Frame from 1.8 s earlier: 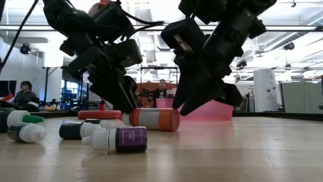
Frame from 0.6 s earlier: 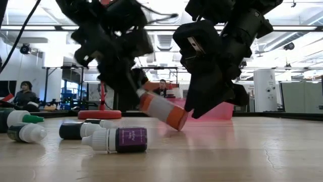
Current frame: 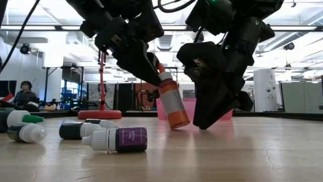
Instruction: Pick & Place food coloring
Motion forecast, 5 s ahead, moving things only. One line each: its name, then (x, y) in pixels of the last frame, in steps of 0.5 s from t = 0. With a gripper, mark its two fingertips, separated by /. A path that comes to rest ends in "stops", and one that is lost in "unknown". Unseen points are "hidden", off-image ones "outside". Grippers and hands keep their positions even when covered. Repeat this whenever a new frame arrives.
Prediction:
large orange food coloring bottle: (172, 100) (175, 99) (178, 98) (179, 98) (179, 98) (179, 98) (178, 97) (177, 97) (178, 87) (187, 71) (196, 81)
robot's left gripper: (163, 87)/(160, 85) (167, 82)/(164, 80) (142, 103)/(138, 102) (114, 102)/(110, 101) (88, 99)/(86, 97) (86, 97)/(85, 95) (87, 97)/(86, 95) stops
robot's right gripper: (196, 128)/(200, 131) (192, 122)/(196, 125) (207, 85)/(209, 89) (201, 58)/(204, 65) (198, 60)/(195, 70) (182, 70)/(178, 76) (179, 73)/(176, 78) (177, 79)/(175, 82) (175, 79)/(173, 81) (188, 47)/(191, 49) (192, 77)/(197, 77)

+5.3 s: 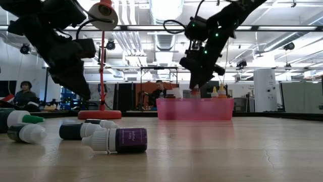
large orange food coloring bottle: (195, 97) (194, 103) (190, 103) stops
large green food coloring bottle: (5, 120) (5, 120) (5, 120) (5, 120) (5, 120) (5, 120) (5, 120) (7, 120) (36, 120) (69, 120) (74, 120)
small black dropper bottle with white cap: (100, 125) (100, 125) (100, 125) (100, 125) (100, 125) (100, 125) (100, 125) (100, 125) (100, 125) (106, 125) (111, 125)
robot's left gripper: (89, 96)/(90, 95) (90, 96)/(91, 94) (90, 96)/(91, 94) (90, 96)/(91, 94) (69, 105)/(67, 103) (19, 92)/(9, 89) outside outside outside (28, 123)/(18, 119) (30, 127)/(19, 124)
robot's right gripper: (192, 89)/(196, 89) (189, 95)/(193, 95) (187, 95)/(192, 95) (193, 83)/(200, 85) (184, 57)/(187, 64) (148, 36)/(149, 48) (118, 46)/(121, 57) (106, 54)/(109, 65) (103, 86)/(109, 95) (88, 96)/(96, 103) (95, 114)/(104, 115)

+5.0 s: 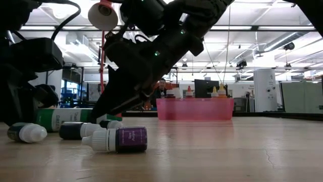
large green food coloring bottle: (74, 120) (77, 120) (79, 118) (113, 113) (183, 105) (261, 95) (307, 93) (312, 94) stops
robot's left gripper: (30, 127)/(19, 124) (36, 128)/(26, 125) (39, 127)/(30, 124) stops
robot's right gripper: (95, 114)/(104, 115) (100, 118)/(105, 118) (105, 122)/(107, 121) (117, 114)/(121, 116) (202, 80)/(203, 83) (263, 67)/(266, 72) (322, 63)/outside (310, 65)/(315, 72) (276, 77)/(280, 81) (261, 11)/(251, 21) (314, 11)/(280, 26)

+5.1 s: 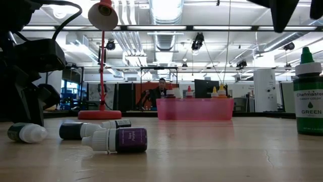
large green food coloring bottle: (310, 95) (310, 95) (310, 95) (310, 95) (296, 89) (234, 68) (219, 87) (208, 102) stops
robot's right gripper: (315, 18)/(279, 31) outside/(289, 59) (322, 66)/(292, 72) outside/(298, 74) (313, 70)/(297, 74) (221, 48)/(223, 50) (204, 73)/(207, 74) (205, 94)/(207, 94) (207, 87)/(211, 87) (198, 65)/(203, 68) (178, 9)/(175, 16)

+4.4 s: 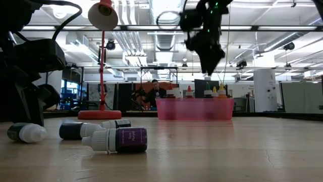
robot's left gripper: (39, 126)/(30, 123) (40, 126)/(31, 123) (42, 118)/(37, 111) (78, 97)/(75, 93) (52, 87)/(46, 82) outside outside outside outside outside outside
robot's right gripper: (205, 74)/(210, 76) (178, 14)/(174, 19) outside/(175, 12) outside outside/(203, 4) (205, 3)/(186, 43) (198, 17)/(181, 53) (264, 76)/(228, 85) (241, 82)/(216, 89) (201, 85)/(187, 89) (198, 86)/(184, 89)

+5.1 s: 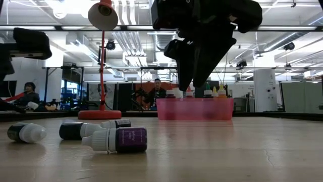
small orange dropper bottle with white cap: hidden hidden (3, 126) (47, 115) (103, 71) (129, 47) (135, 39) (136, 39) (137, 40) (147, 50) (164, 65)
robot's left gripper: outside outside (1, 125)/outside (47, 114)/(40, 116) (106, 67)/(104, 68) (128, 50)/(127, 50) (132, 43)/(132, 43) (132, 45)/(132, 45) (133, 46)/(133, 45) (134, 55)/(135, 53) (122, 74)/(123, 71)
robot's right gripper: (197, 86)/(184, 89) (194, 85)/(181, 89) (193, 85)/(180, 88) (186, 68)/(181, 72) (151, 22)/(147, 27) (139, 26)/(137, 31) (139, 30)/(138, 33) (141, 33)/(141, 35) (141, 35)/(141, 37) (145, 44)/(146, 45) (166, 60)/(167, 60)

